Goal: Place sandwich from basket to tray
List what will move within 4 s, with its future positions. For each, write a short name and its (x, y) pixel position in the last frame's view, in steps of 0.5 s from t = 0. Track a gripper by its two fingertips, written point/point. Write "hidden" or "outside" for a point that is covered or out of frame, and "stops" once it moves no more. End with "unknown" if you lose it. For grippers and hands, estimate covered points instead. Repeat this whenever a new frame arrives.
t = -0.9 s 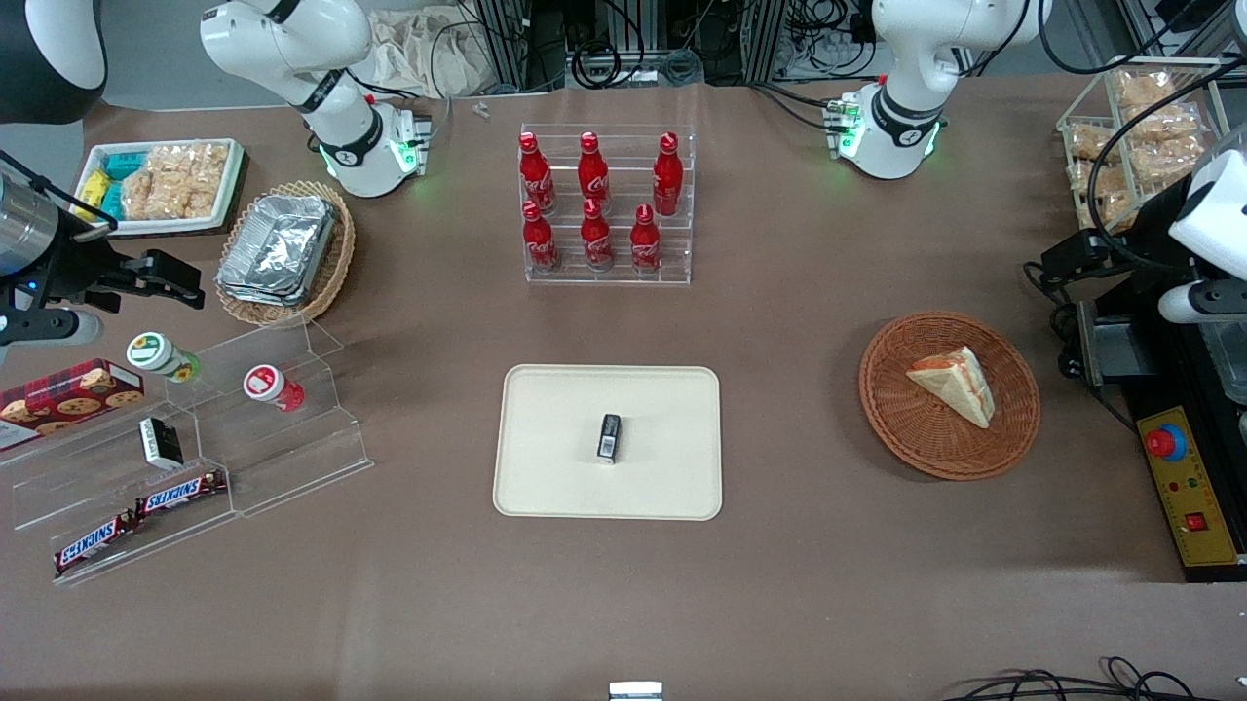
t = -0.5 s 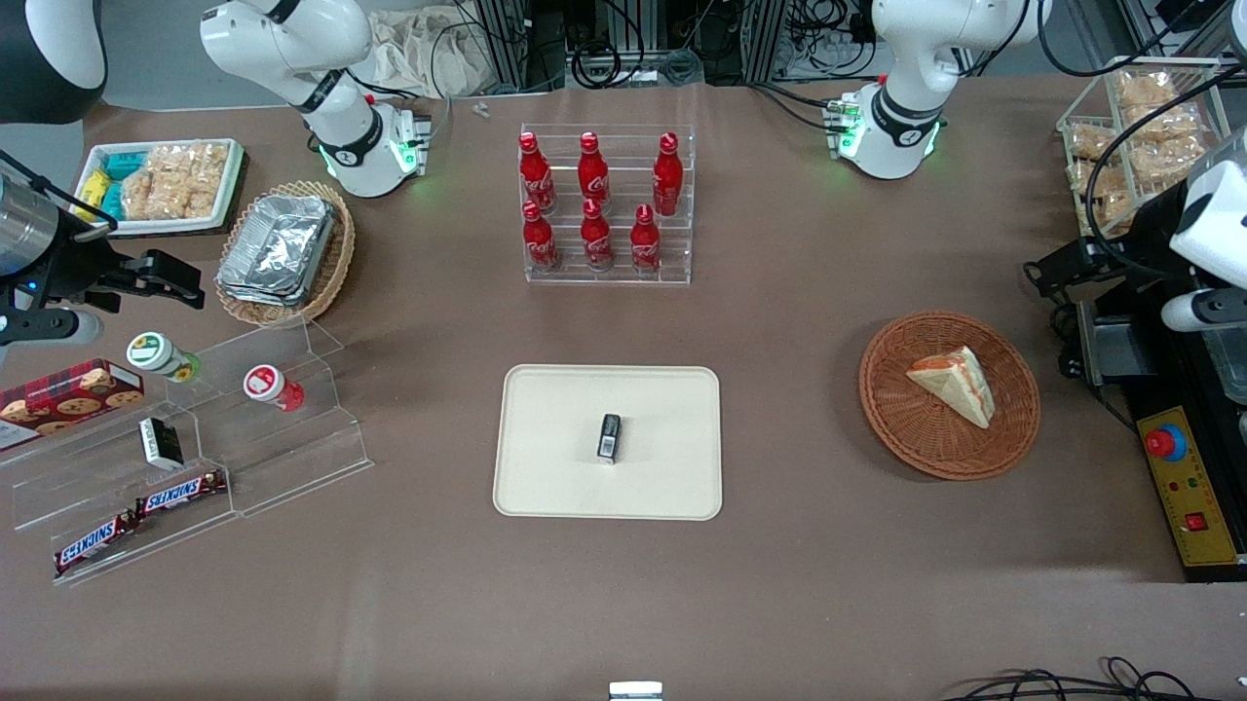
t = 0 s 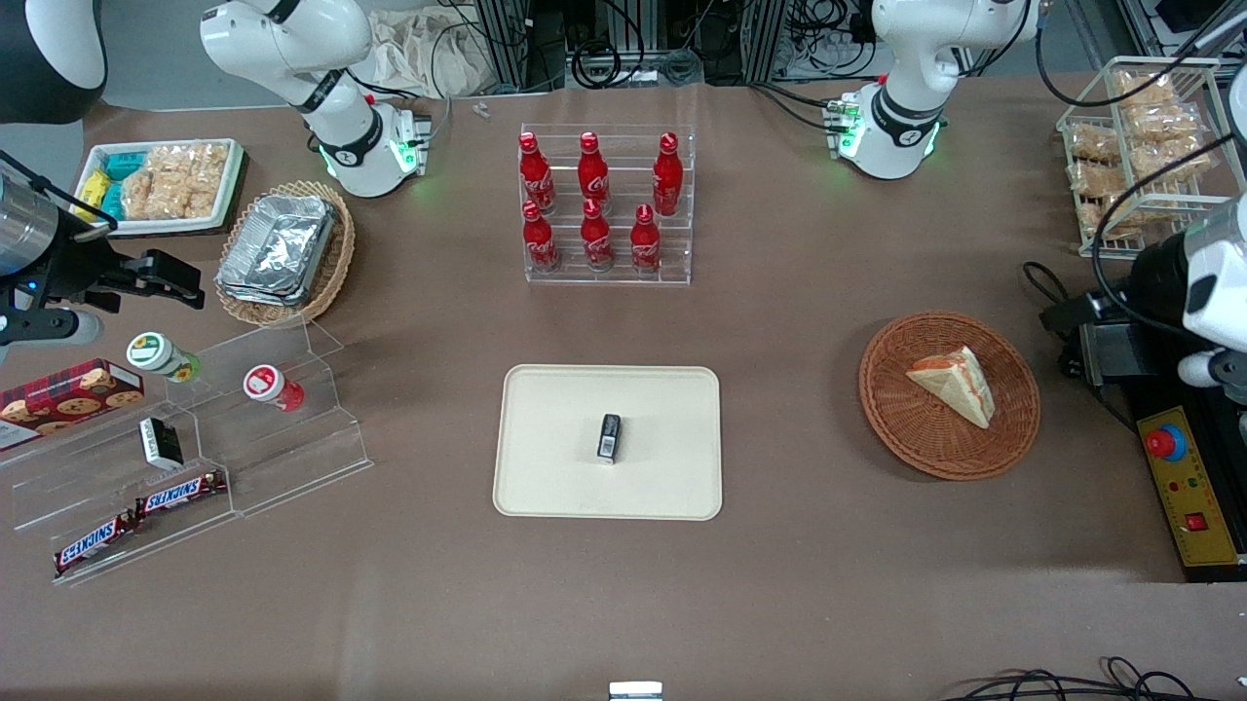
triangular sandwich: (957, 384) (957, 384) (956, 384) (956, 388) (951, 392) (840, 400) (722, 416) (702, 434) (701, 436)
right gripper: (1050, 331)/(1042, 313) (1013, 387)/(1001, 372) (965, 409)/(954, 394) (949, 407)/(951, 389) (945, 405)/(949, 388) (824, 396)/(831, 380) (711, 426)/(718, 407) (691, 450)/(693, 424) (681, 444)/(673, 423)

